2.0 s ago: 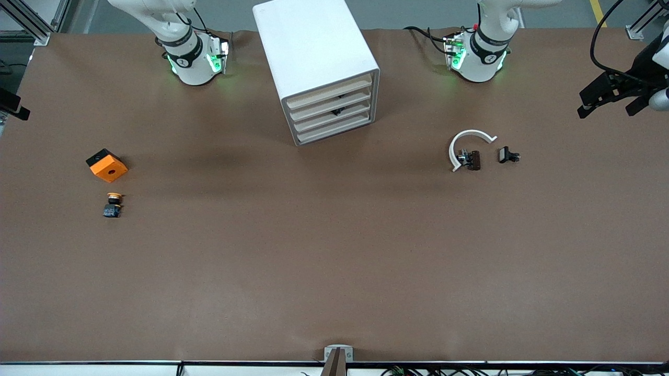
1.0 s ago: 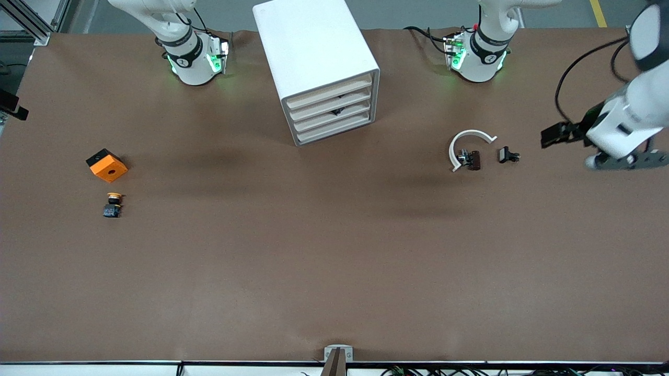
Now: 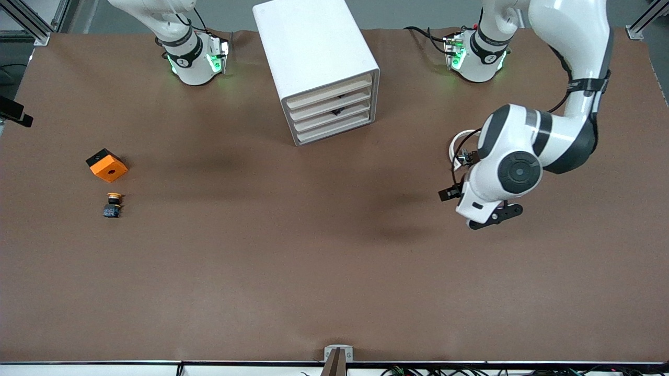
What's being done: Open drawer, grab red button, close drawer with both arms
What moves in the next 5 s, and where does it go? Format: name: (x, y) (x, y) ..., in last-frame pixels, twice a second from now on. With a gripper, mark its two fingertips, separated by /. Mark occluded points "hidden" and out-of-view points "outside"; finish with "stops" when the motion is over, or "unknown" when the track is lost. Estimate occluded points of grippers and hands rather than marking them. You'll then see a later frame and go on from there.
robot's left gripper: (446, 193)/(476, 182) (398, 182)/(417, 158) (380, 172)/(387, 145) (377, 142)/(378, 122) (372, 116)/(372, 106) (368, 106)/(367, 97) (362, 98)/(362, 88) (361, 90)/(360, 85) stops
robot's right gripper: outside/(30, 123) outside/(36, 130) (10, 138)/(51, 142) (21, 145)/(60, 151) (60, 139)/(91, 157) (132, 132)/(159, 158) (166, 140)/(189, 170) (181, 147)/(203, 178) (193, 150)/(215, 180) (194, 153)/(215, 183) (223, 172)/(243, 201)

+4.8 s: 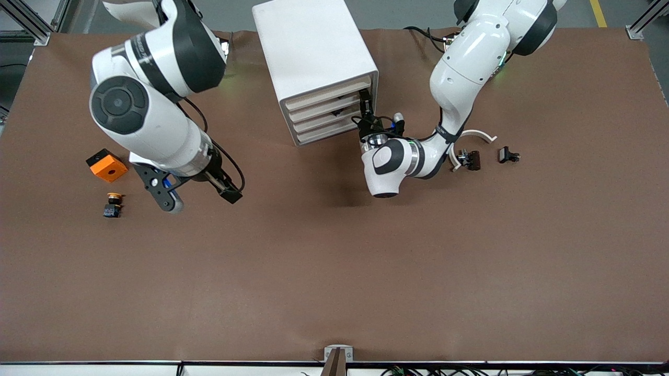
white drawer: (320, 71) (328, 96) (331, 102) (335, 112) (338, 121) (341, 130) (344, 136) stops
red button with black base: hidden (354, 109) (357, 113) (363, 124) (366, 134) (370, 143) (373, 151) (373, 152) (374, 155) (374, 158) (347, 169)
robot's left gripper: (361, 88)/(361, 86) (370, 113)/(370, 112) (373, 118)/(373, 117) (379, 129)/(380, 128) (384, 139)/(384, 137) (384, 146)/(384, 141) (389, 162)/(392, 142) (391, 167)/(398, 143) (391, 171)/(401, 144) (396, 182)/(410, 155) (403, 202)/(421, 178)
robot's right gripper: (215, 165)/(237, 194) (241, 180)/(260, 208) (278, 173)/(297, 201) (317, 161)/(338, 184) (336, 140)/(358, 162) (350, 131)/(373, 151) (356, 137)/(378, 155) (360, 144)/(382, 161) (362, 149)/(377, 162) (362, 156)/(372, 163) (339, 169)/(349, 178)

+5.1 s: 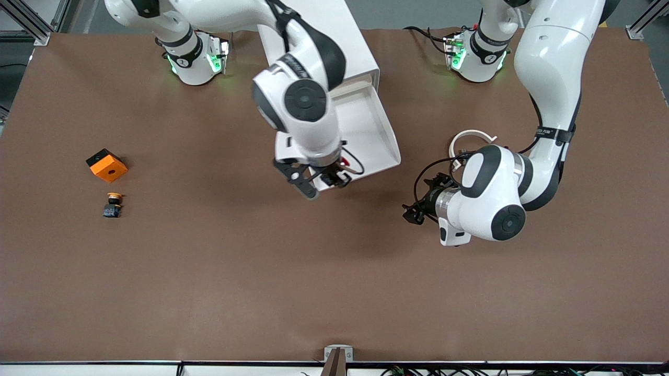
white drawer: (344, 137) (344, 137) (344, 137) (344, 137) (342, 131) (336, 114) (330, 100) (326, 89) (323, 81) (321, 73) (320, 71)
red button with black base: (338, 172) (254, 182) (209, 192) (163, 202) (138, 210) (139, 212) (139, 210) (140, 206) stops
robot's left gripper: (405, 207)/(425, 183) (401, 221)/(425, 203) (382, 211)/(411, 200) (363, 196)/(391, 189) (345, 180)/(373, 173) (338, 161)/(365, 153) (331, 149)/(357, 139) (322, 139)/(346, 126) (316, 127)/(340, 115) (314, 124)/(338, 111) (313, 140)/(338, 126)
robot's right gripper: (325, 173)/(336, 182) (245, 188)/(259, 195) (186, 202)/(199, 205) (157, 211)/(170, 211) (128, 219)/(140, 219) (133, 219)/(145, 219) (133, 216)/(145, 216) (135, 211)/(146, 211) (136, 210)/(147, 210) (137, 207)/(148, 208) (119, 201)/(145, 201)

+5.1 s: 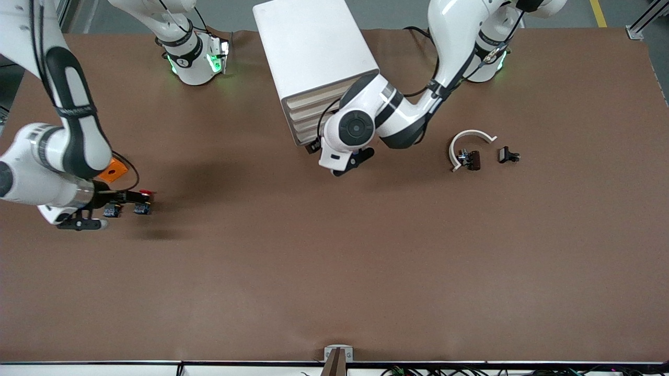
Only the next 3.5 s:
robot's left gripper: (315, 145)/(339, 130) (355, 196)/(380, 177) (417, 218)/(443, 197) (483, 198)/(517, 184) (532, 158)/(571, 153) (559, 138)/(597, 135) (573, 130)/(614, 128) (577, 125)/(620, 123)
robot's right gripper: (114, 200)/(140, 200) (69, 189)/(102, 189) (36, 177)/(73, 181) (18, 170)/(56, 178) outside/(21, 123) outside/(34, 112) (8, 89)/(49, 93) (6, 93)/(51, 94)

